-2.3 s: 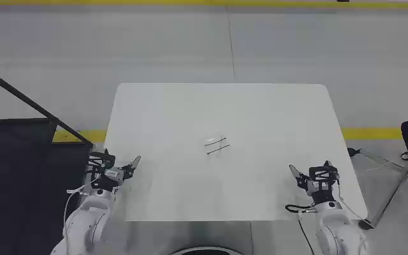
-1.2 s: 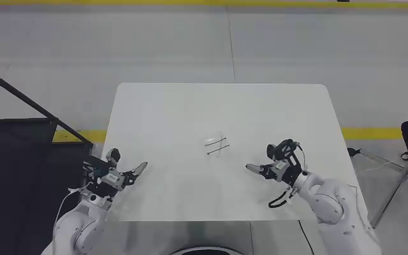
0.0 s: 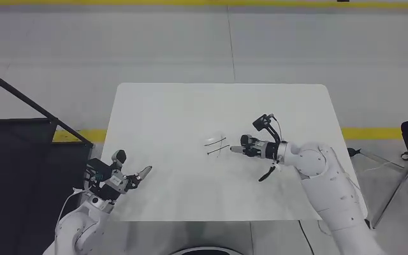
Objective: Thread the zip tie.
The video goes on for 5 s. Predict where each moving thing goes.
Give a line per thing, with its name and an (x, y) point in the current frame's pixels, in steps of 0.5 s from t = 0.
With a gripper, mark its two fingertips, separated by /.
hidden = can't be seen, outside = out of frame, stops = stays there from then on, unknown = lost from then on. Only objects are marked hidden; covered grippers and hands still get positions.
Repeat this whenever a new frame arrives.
black zip tie: (219, 149) (219, 149) (219, 149) (220, 151) (220, 151) (219, 151) (219, 151) (219, 148) (220, 152) (218, 162) (214, 169)
robot's left gripper: (119, 150)/(152, 168) (119, 150)/(152, 168) (119, 150)/(152, 168) (119, 150)/(152, 168) (119, 150)/(152, 168) (119, 150)/(152, 168) (119, 150)/(152, 168) (119, 150)/(152, 168) (122, 149)/(154, 169) (134, 152)/(157, 184) (147, 151)/(168, 188)
robot's right gripper: (230, 149)/(243, 140) (229, 144)/(235, 141) (227, 144)/(231, 141) (228, 143)/(228, 143) (229, 142)/(229, 142) (227, 143)/(232, 140) (225, 144)/(230, 141) (227, 142)/(227, 142) (229, 144)/(229, 144) (226, 161)/(226, 161) (224, 162)/(224, 162)

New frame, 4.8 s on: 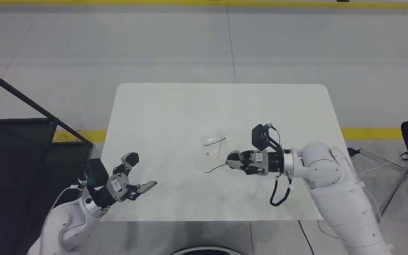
black zip tie: (216, 168) (210, 170) (208, 169) (201, 170) (201, 170) (200, 170) (199, 170) (197, 170) (195, 164) (195, 154) (196, 150)
robot's left gripper: (133, 151)/(156, 184) (173, 146)/(185, 186) (181, 146)/(190, 185) (193, 150)/(201, 186) (203, 158)/(207, 176) (205, 161)/(207, 172) (207, 167)/(207, 167) (204, 163)/(204, 163) (201, 156)/(201, 157) (198, 146)/(198, 146) (199, 143)/(199, 143)
robot's right gripper: (226, 162)/(226, 161) (218, 164)/(218, 163) (216, 162)/(216, 162) (209, 163)/(209, 163) (207, 164)/(207, 164) (206, 165)/(206, 165) (205, 165)/(205, 164) (211, 177)/(217, 149) (212, 180)/(221, 146) (206, 183)/(216, 151) (195, 174)/(205, 147)

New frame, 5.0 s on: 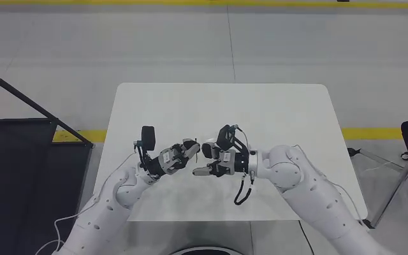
black zip tie: (196, 150) (196, 150) (196, 150) (196, 149) (195, 149) (195, 149) (189, 143) (191, 143) (189, 138) stops
robot's left gripper: (199, 143)/(199, 143) (198, 142)/(199, 142) (198, 142)/(198, 142) (197, 142)/(197, 142) (196, 140)/(197, 143) (197, 142)/(197, 142) (188, 132)/(188, 132) (191, 132)/(191, 132) (188, 128)/(188, 128) stops
robot's right gripper: (195, 174)/(205, 147) (192, 164)/(198, 151) (194, 158)/(195, 155) (195, 157)/(195, 157) (195, 159)/(195, 158) (194, 159)/(194, 159) (209, 158)/(224, 136) (211, 154)/(231, 133) (215, 143)/(239, 132) (218, 139)/(231, 133) (221, 137)/(226, 135)

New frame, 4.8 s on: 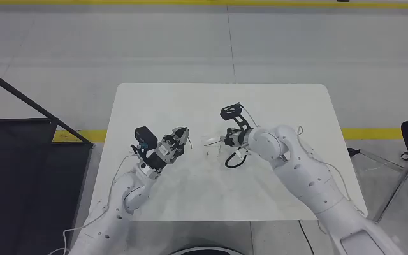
black zip tie: (215, 142) (215, 140) (219, 138) (222, 137) (220, 138) (216, 145) (215, 145) (212, 142) (210, 139) stops
robot's right gripper: (219, 138)/(229, 134) (223, 135)/(224, 135) (228, 131)/(228, 131) (234, 139)/(234, 139) (232, 139)/(233, 139) (230, 145)/(230, 145) (229, 145)/(230, 145) (224, 143)/(224, 143) (223, 140)/(223, 140) stops

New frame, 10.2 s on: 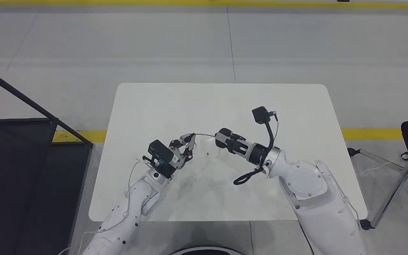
black zip tie: (204, 135) (204, 134) (205, 134) (204, 135) (205, 138) (207, 137) (206, 143) stops
robot's left gripper: (194, 133)/(194, 133) (195, 133)/(195, 134) (197, 135)/(197, 135) (188, 128)/(188, 128) (187, 129)/(187, 129) (185, 129)/(185, 129) (189, 134)/(189, 134) stops
robot's right gripper: (216, 134)/(216, 134) (215, 134)/(215, 134) (216, 133)/(216, 133) (217, 136)/(218, 136) (219, 138)/(219, 138) (221, 138)/(221, 138) (220, 144)/(220, 144) stops

